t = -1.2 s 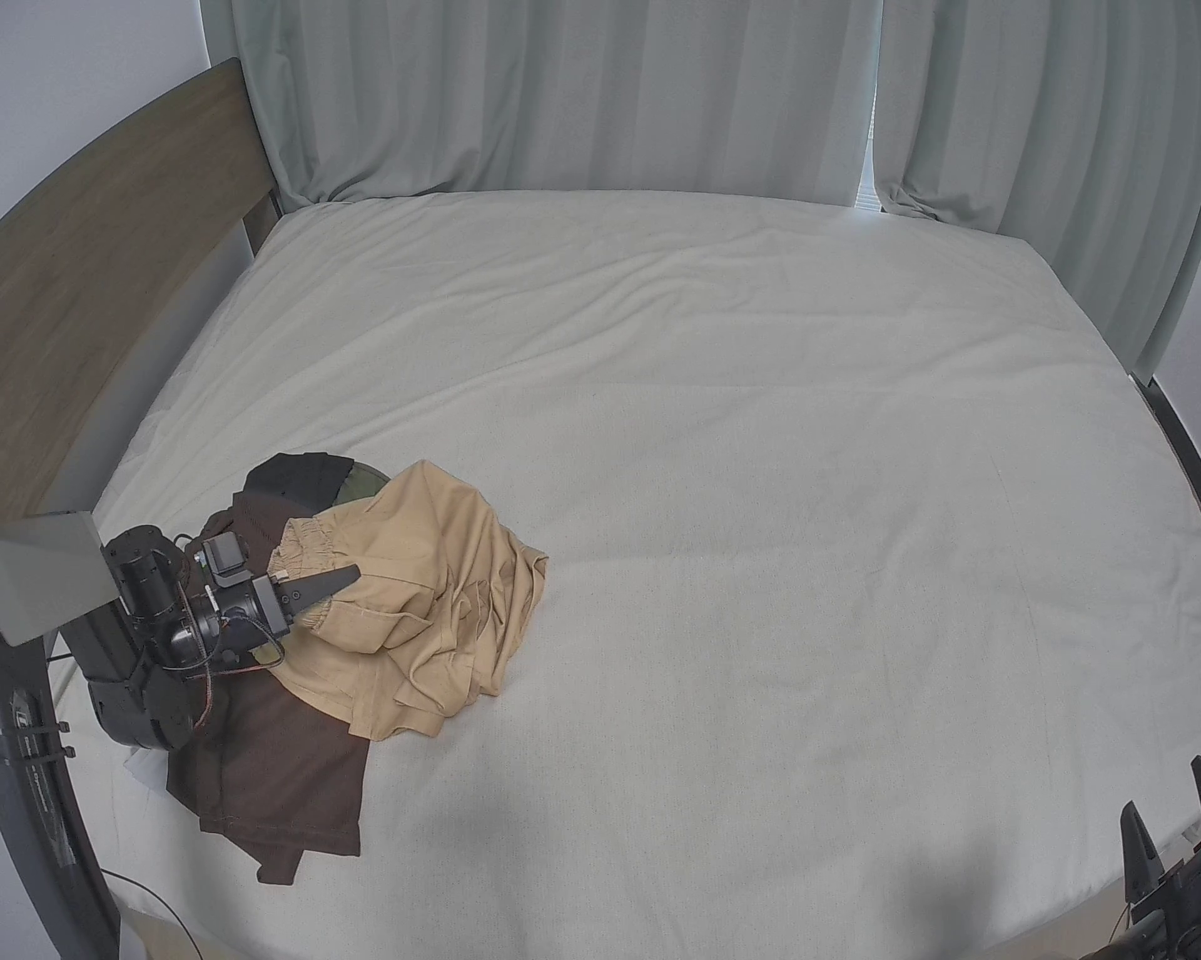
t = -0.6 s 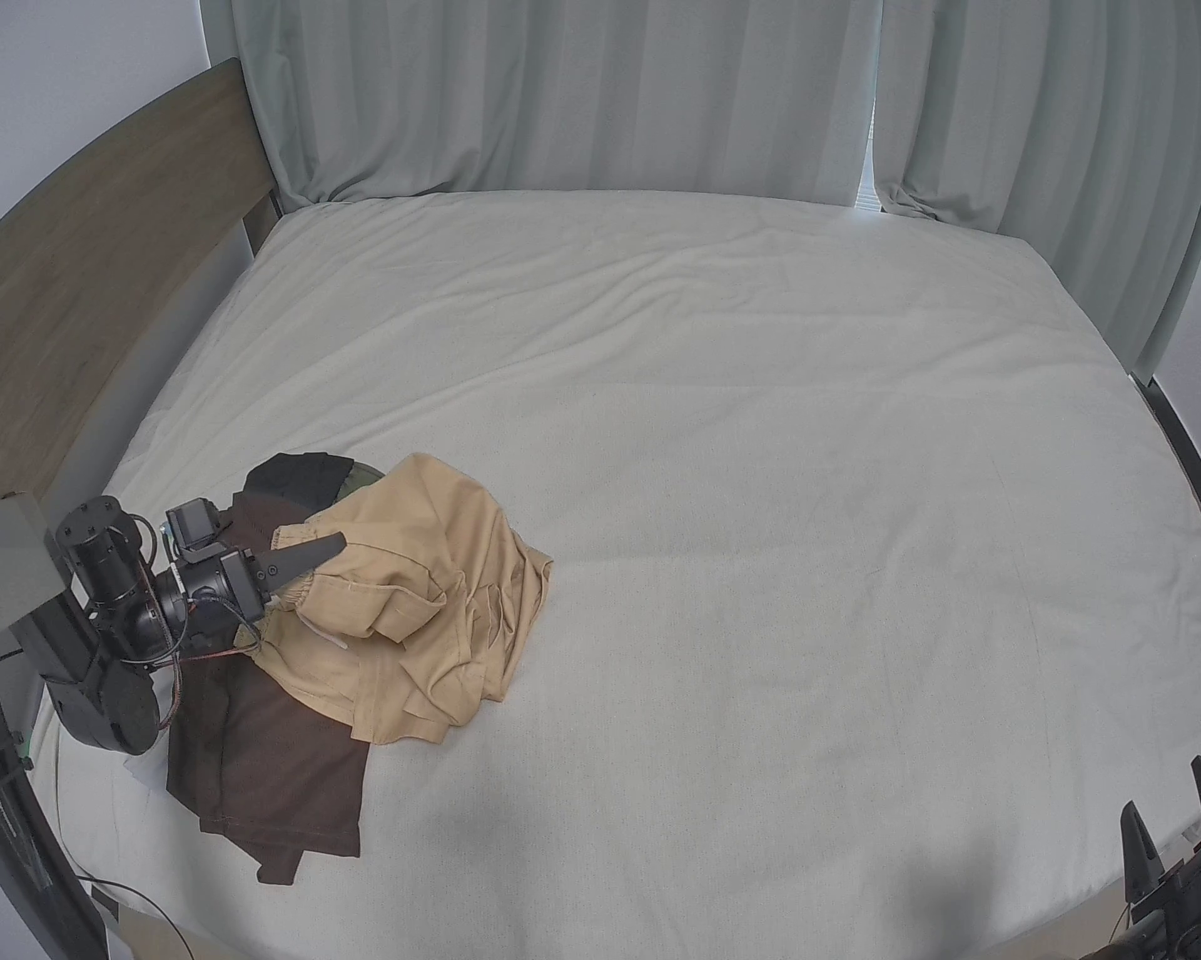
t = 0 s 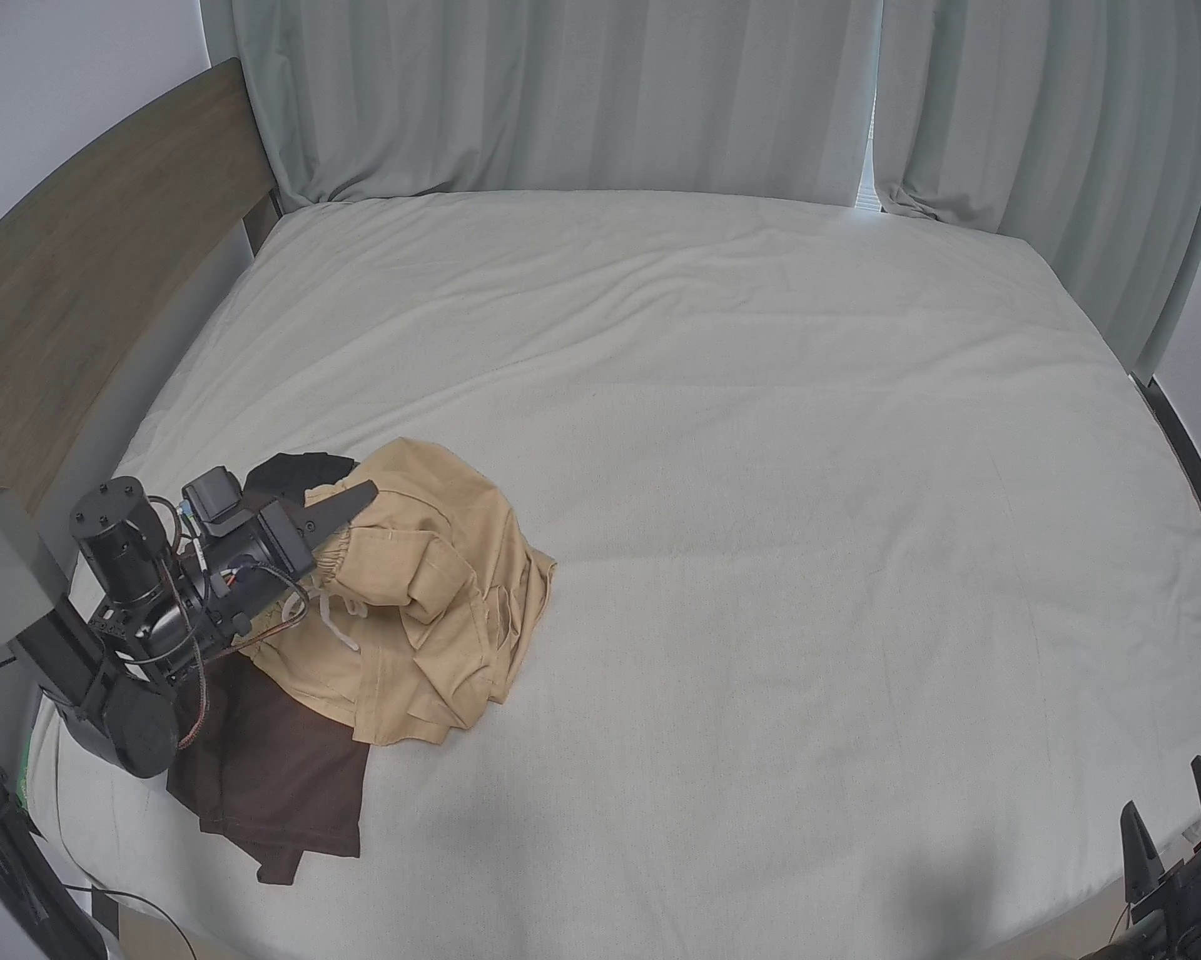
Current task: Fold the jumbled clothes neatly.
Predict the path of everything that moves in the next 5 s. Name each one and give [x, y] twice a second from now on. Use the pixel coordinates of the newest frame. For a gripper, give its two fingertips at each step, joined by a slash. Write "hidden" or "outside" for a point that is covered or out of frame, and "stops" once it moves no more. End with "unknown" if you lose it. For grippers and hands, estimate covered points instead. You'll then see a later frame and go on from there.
tan drawstring shorts: [407, 594] [418, 589] [463, 580] [559, 569] [656, 562] [732, 576] [788, 551] [774, 566] [685, 607] [614, 640] [600, 657]
robot's left gripper: [371, 488]/[373, 486] [400, 414]/[402, 410] [451, 383]/[454, 378] [534, 310]/[536, 303] [676, 275]/[679, 266] [838, 284]/[843, 275] [907, 236]/[910, 225] [862, 246]/[864, 235] [662, 405]/[665, 399] [469, 482]/[472, 480] [444, 544]/[448, 542]

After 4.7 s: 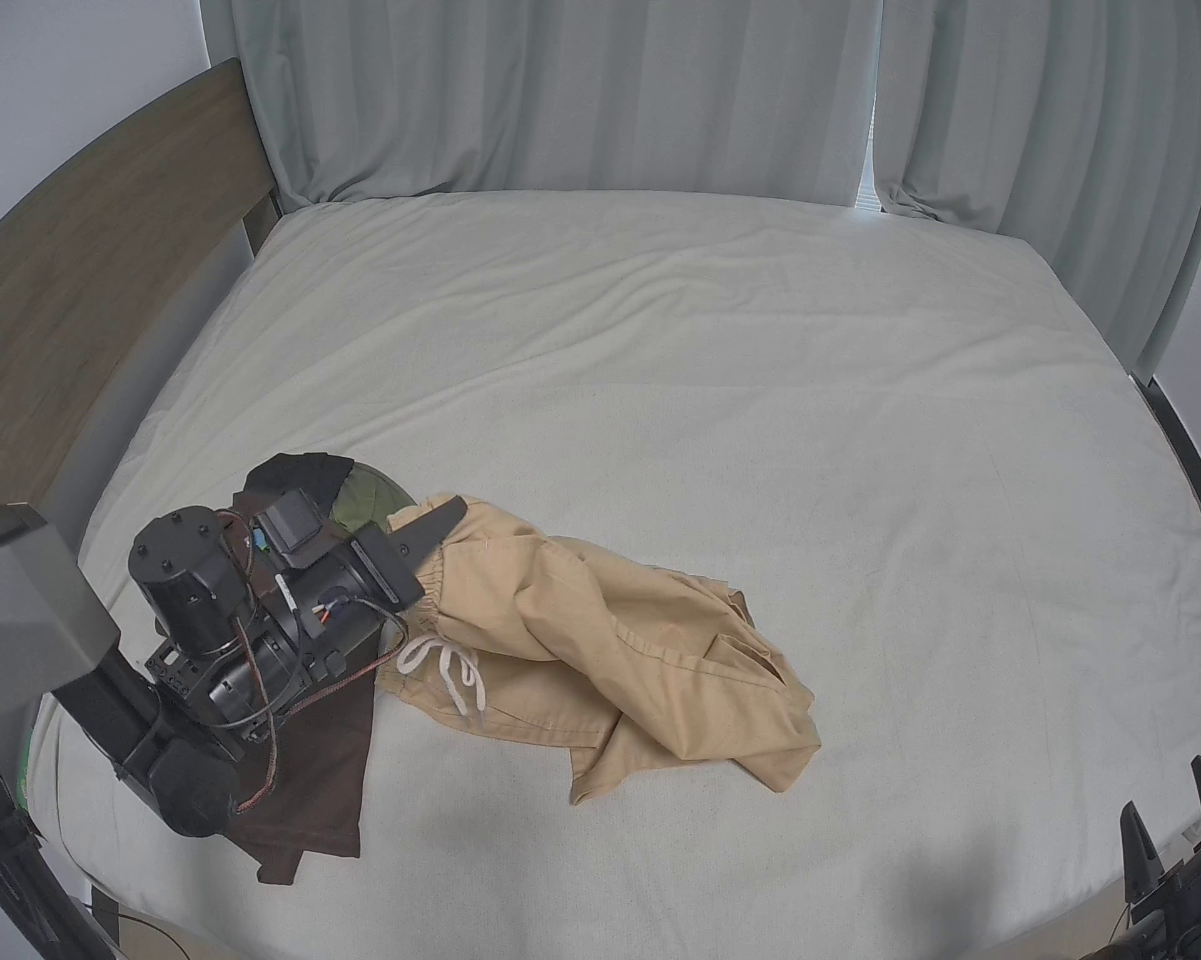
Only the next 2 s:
robot's left gripper: [455, 509]/[459, 507] [437, 550]/[441, 549] stops
robot's right gripper: [1135, 798]/[1197, 756] [1135, 798]/[1198, 755] [1174, 763]/outside [1151, 739]/[1178, 688] [1049, 733]/[1047, 664]

